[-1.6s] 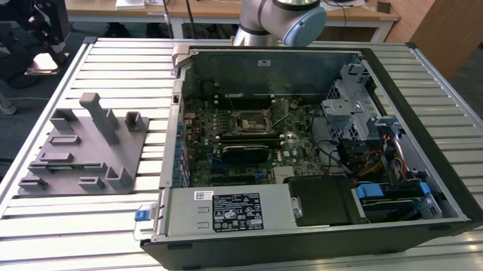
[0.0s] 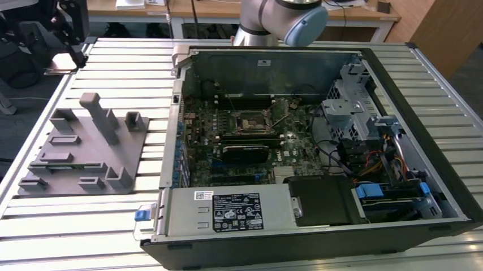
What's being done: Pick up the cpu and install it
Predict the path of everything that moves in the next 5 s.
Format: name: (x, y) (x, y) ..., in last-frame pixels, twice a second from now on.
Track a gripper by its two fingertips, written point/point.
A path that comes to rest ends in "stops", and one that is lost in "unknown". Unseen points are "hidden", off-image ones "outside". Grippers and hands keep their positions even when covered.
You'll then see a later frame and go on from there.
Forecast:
silver square CPU: (63, 64) (74, 64) (86, 64) (99, 64) (114, 64) (128, 64) (143, 65) (158, 65) (172, 65) (187, 66) (202, 66)
gripper: (87, 72)/(59, 73) (96, 72)/(68, 73) (107, 72)/(79, 73) (121, 72)/(93, 73) (135, 72)/(108, 73) (150, 73)/(123, 73) (164, 73)/(137, 74) (178, 73)/(151, 74) (191, 73)/(165, 74) (205, 74)/(179, 75) (218, 74)/(193, 75)

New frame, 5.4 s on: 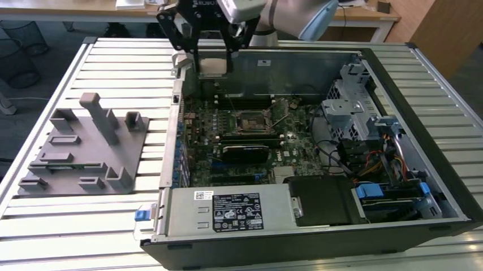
silver square CPU: (213, 68) (226, 68) (239, 66) (249, 64) (258, 61) (269, 60) (279, 61) (285, 62) stops
gripper: (229, 75)/(203, 76) (241, 75)/(216, 76) (252, 73)/(228, 74) (260, 70)/(236, 70) (269, 67)/(246, 68) (281, 67)/(258, 68) (290, 68)/(267, 69) (295, 69)/(273, 69) stops

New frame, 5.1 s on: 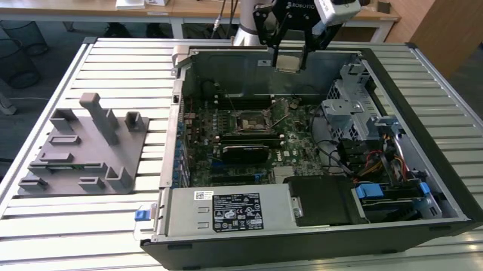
silver square CPU: (288, 64) (284, 65) (280, 65) (275, 66) (273, 67) (271, 69) (269, 70) stops
gripper: (298, 71)/(275, 69) (294, 72)/(271, 70) (289, 73)/(266, 70) (285, 74)/(262, 70) (280, 76)/(258, 71) (280, 78)/(258, 72) (279, 79)/(259, 72) (279, 80)/(259, 72) stops

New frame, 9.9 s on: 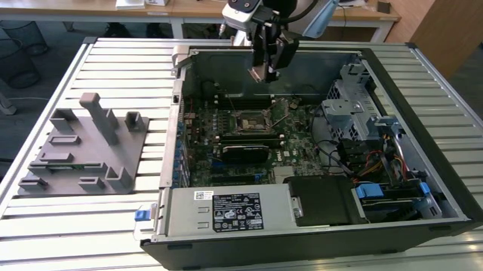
gripper: (268, 85)/(258, 72) (267, 86)/(258, 73) (265, 86)/(258, 73) (264, 86)/(257, 73) (263, 86)/(257, 73) (262, 86)/(256, 73) (260, 87)/(256, 73) (260, 89)/(255, 76) (259, 91)/(255, 77) stops

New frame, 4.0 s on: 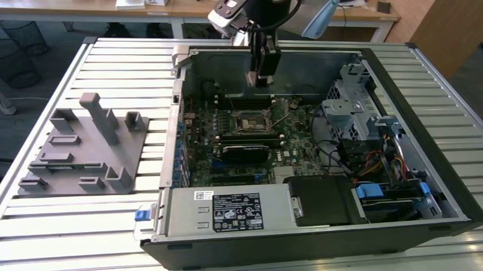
silver square CPU: (258, 78) (258, 79) (258, 80) (258, 82) (257, 83) (257, 83) (257, 84) (257, 85) (257, 86) (256, 88) (255, 91)
gripper: (259, 91)/(255, 77) (259, 92)/(255, 79) (259, 93)/(255, 80) (259, 94)/(254, 81) (259, 95)/(254, 81) (259, 95)/(254, 82) (259, 96)/(254, 82) (258, 97)/(254, 83) (258, 98)/(254, 85) (257, 101)/(253, 88) (257, 104)/(253, 90)

